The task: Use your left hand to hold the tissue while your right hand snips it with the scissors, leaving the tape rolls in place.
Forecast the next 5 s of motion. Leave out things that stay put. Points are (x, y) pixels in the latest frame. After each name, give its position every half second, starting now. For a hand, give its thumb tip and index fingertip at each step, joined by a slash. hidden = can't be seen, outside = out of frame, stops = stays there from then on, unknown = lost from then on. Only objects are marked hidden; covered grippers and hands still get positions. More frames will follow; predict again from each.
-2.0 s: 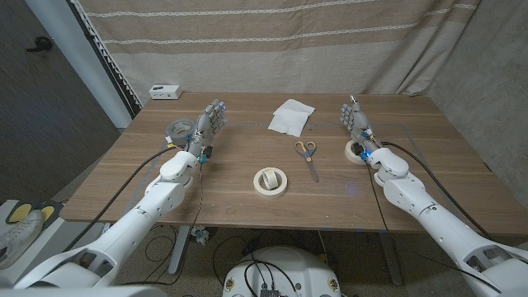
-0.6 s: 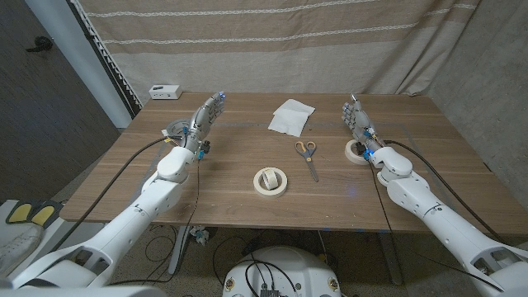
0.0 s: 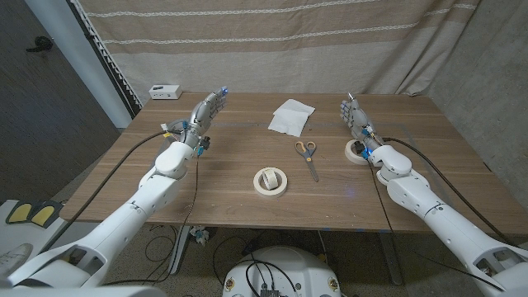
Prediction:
left robot hand: (222, 89)/(225, 88) (228, 84)/(232, 84) (237, 81)/(239, 79) (248, 84)/(248, 76) (253, 90)/(254, 77) (256, 95)/(259, 80) (259, 101)/(263, 83) (262, 107)/(268, 86) (266, 111)/(272, 92) (270, 112)/(278, 94) (274, 115)/(284, 98)

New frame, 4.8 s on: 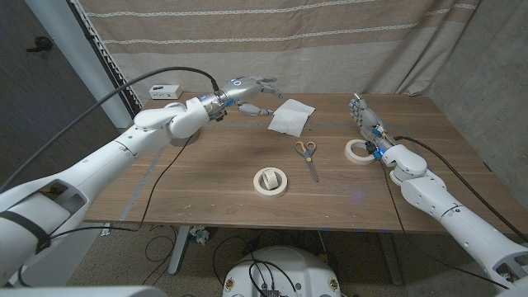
left robot hand: (272, 113)/(281, 96) (276, 117)/(287, 102) (280, 121)/(292, 108) (283, 125)/(296, 113) (285, 128)/(299, 117) (288, 131)/(302, 120) (291, 135)/(305, 124) (294, 137)/(309, 127) (297, 140)/(313, 129) (300, 144)/(315, 133) (301, 148)/(317, 137)
right robot hand: (355, 94)/(351, 101) (357, 94)/(353, 101) (358, 94)/(354, 101) (360, 93)/(356, 100) (361, 93)/(357, 100) stops

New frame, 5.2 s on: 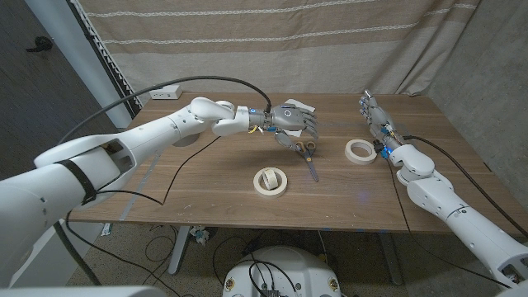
left robot hand: (300, 148)/(317, 139) (299, 153)/(318, 144) (299, 154)/(317, 146) (300, 156)/(316, 150) (302, 158)/(315, 154) (304, 160)/(319, 154) (306, 162)/(322, 157) (306, 166)/(323, 161) (306, 169)/(322, 164) (305, 170)/(320, 167) (306, 172)/(319, 168)

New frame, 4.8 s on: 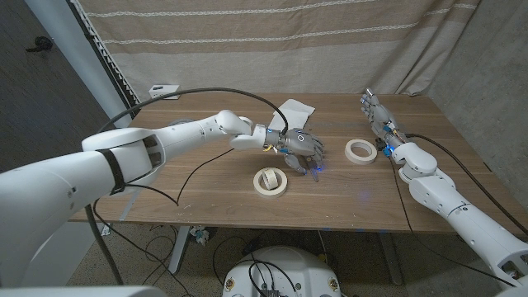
grey and orange scissors: (308, 158) (308, 158) (308, 158) (308, 158) (308, 158) (308, 158) (308, 158) (308, 158) (303, 157) (297, 154) (295, 148)
left robot hand: (305, 172)/(318, 168) (306, 172)/(319, 168) (309, 172)/(321, 169) (311, 172)/(320, 169) (313, 172)/(321, 170) (312, 170)/(320, 170) (311, 168)/(320, 170) (310, 166)/(319, 170) (306, 165)/(314, 167) (300, 164)/(308, 163) (299, 157)/(305, 155)

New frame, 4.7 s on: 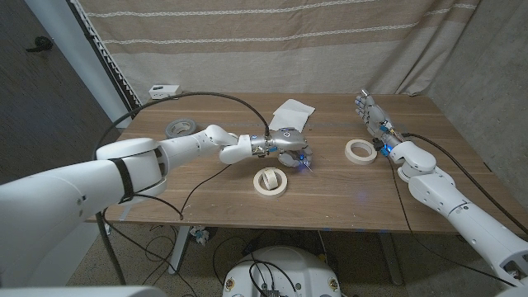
grey and orange scissors: (295, 153) (295, 144) (295, 134) (294, 126) (295, 122) (295, 121) (295, 119) (295, 117) (294, 114) stops
left robot hand: (298, 163)/(305, 162) (299, 153)/(306, 150) (301, 142)/(306, 138) (300, 132)/(306, 128) (302, 127)/(308, 123) (303, 125)/(309, 121) (304, 123)/(310, 118) (304, 120)/(311, 115) (304, 116)/(310, 110) (303, 111)/(308, 105) (299, 107)/(303, 102)

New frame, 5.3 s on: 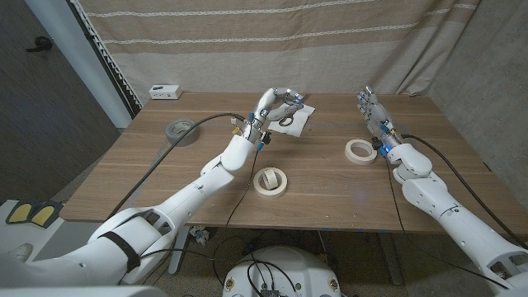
grey and orange scissors: (290, 111) (290, 111) (288, 109) (287, 106) (284, 104) (281, 102) (279, 101) stops
left robot hand: (298, 106)/(301, 101) (297, 105)/(300, 100) (296, 101)/(298, 95) (292, 97)/(295, 91) (287, 93)/(290, 89) (281, 90)/(285, 86) (277, 88)/(282, 85) (273, 87)/(279, 84) stops
right robot hand: (367, 87)/(361, 94) (366, 87)/(360, 94) (366, 87)/(360, 94) (367, 87)/(360, 94) (366, 87)/(361, 95) (365, 88)/(359, 95) (364, 88)/(358, 95) (362, 88)/(357, 95) (360, 89)/(355, 95) (355, 89)/(352, 94) (349, 90)/(350, 95)

